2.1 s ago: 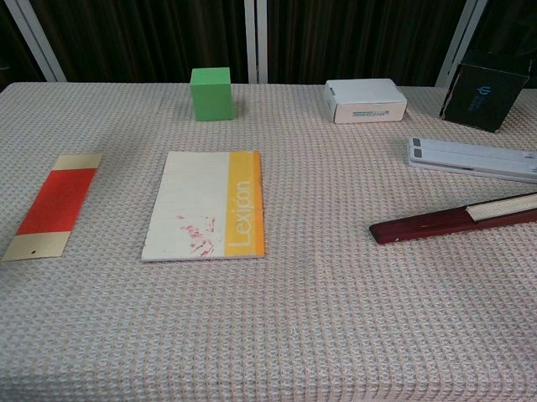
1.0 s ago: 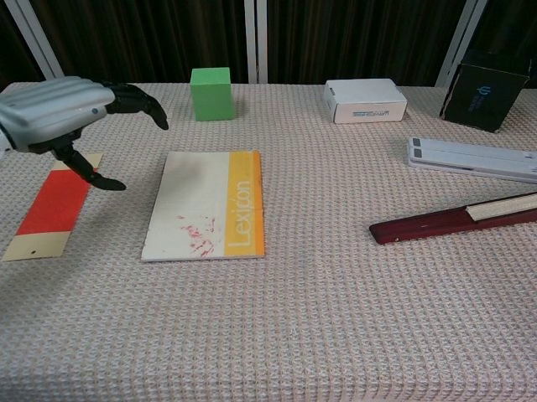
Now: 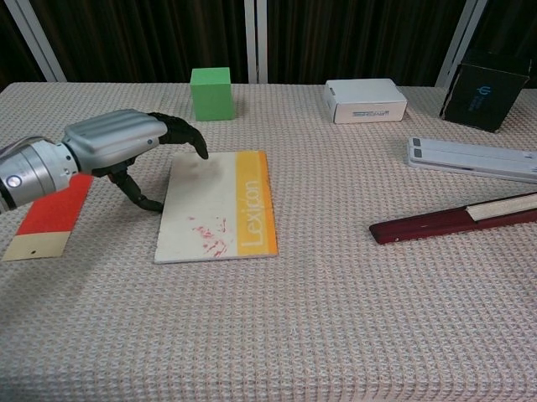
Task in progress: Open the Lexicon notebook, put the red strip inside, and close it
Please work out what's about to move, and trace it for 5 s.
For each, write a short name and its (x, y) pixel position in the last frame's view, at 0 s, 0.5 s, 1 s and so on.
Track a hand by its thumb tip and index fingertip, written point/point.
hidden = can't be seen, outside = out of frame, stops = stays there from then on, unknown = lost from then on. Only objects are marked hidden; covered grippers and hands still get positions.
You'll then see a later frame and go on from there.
white and yellow Lexicon notebook: (218, 206) (239, 200) (263, 198) (271, 201) (198, 203) (164, 200) (185, 203) (200, 209) stops
silver robot hand with black fingers: (164, 209)/(206, 157) (186, 196)/(220, 157) (214, 183)/(246, 159) (230, 174)/(249, 175) (168, 153)/(183, 162) (184, 138)/(211, 142) (272, 147)/(302, 141) (276, 156)/(302, 146) (176, 165)/(213, 141) (61, 211)/(121, 169) (20, 225)/(92, 182)

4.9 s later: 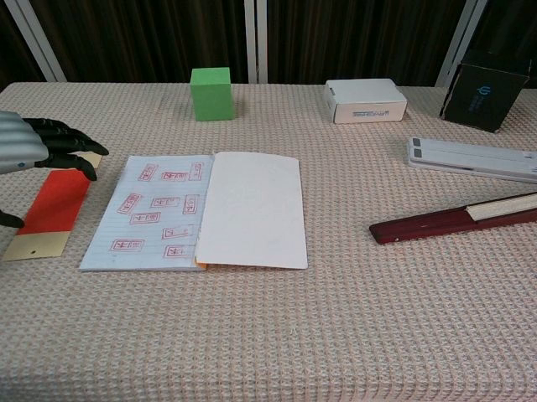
red strip with tan ends: (55, 205) (55, 205) (55, 205) (46, 200) (57, 188) (122, 181) (175, 199) (195, 213) stops
silver robot hand with black fingers: (23, 224)/(94, 179) (9, 232)/(82, 191) (16, 234)/(97, 198) (13, 233)/(73, 201) (27, 223)/(86, 187) (96, 216)/(151, 180) (147, 226)/(204, 190) (165, 228)/(224, 189) (189, 226)/(235, 205) (214, 237)/(250, 226) (222, 250)/(254, 242)

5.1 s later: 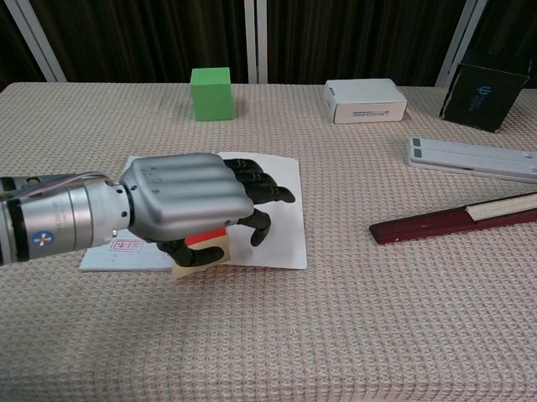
red strip with tan ends: (197, 215) (182, 213) (168, 209) (168, 209) (168, 209) (168, 209) (168, 209) (170, 209) (179, 209) (185, 209) (185, 209)
silver robot hand with black fingers: (222, 253)/(254, 245) (185, 254)/(213, 247) (160, 249)/(188, 243) (159, 213)/(184, 203) (138, 206)/(177, 163) (146, 201)/(189, 154) (156, 202)/(200, 158) (147, 205)/(191, 160) (156, 206)/(200, 166) (159, 204)/(204, 160) (176, 217)/(225, 166)

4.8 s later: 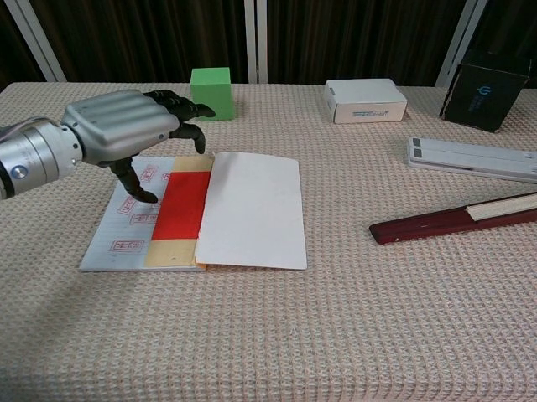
white and yellow Lexicon notebook: (200, 212) (200, 212) (200, 212) (200, 212) (201, 209) (198, 196) (178, 179) (161, 168) (150, 164) (144, 162) (139, 160)
red strip with tan ends: (185, 209) (185, 209) (185, 209) (185, 209) (185, 208) (185, 204) (175, 187) (165, 177) (159, 173) (155, 171) (149, 172)
silver robot hand with black fingers: (157, 200)/(201, 152) (205, 242)/(261, 186) (235, 268)/(295, 209) (237, 274)/(291, 216) (247, 264)/(292, 210) (247, 241)/(282, 185) (221, 216)/(249, 159) (202, 196)/(223, 133) (196, 178)/(211, 110) (181, 169)/(188, 97) (163, 172)/(164, 95)

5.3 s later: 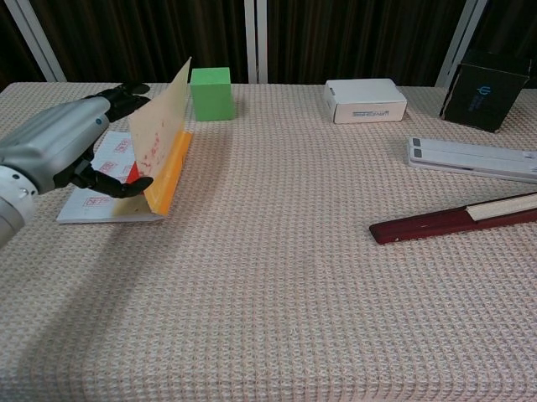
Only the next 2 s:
white and yellow Lexicon notebook: (136, 159) (128, 156) (121, 159) (121, 168) (122, 173)
silver robot hand with black fingers: (152, 180)/(151, 101) (128, 167)/(122, 100) (94, 170)/(58, 126) outside outside

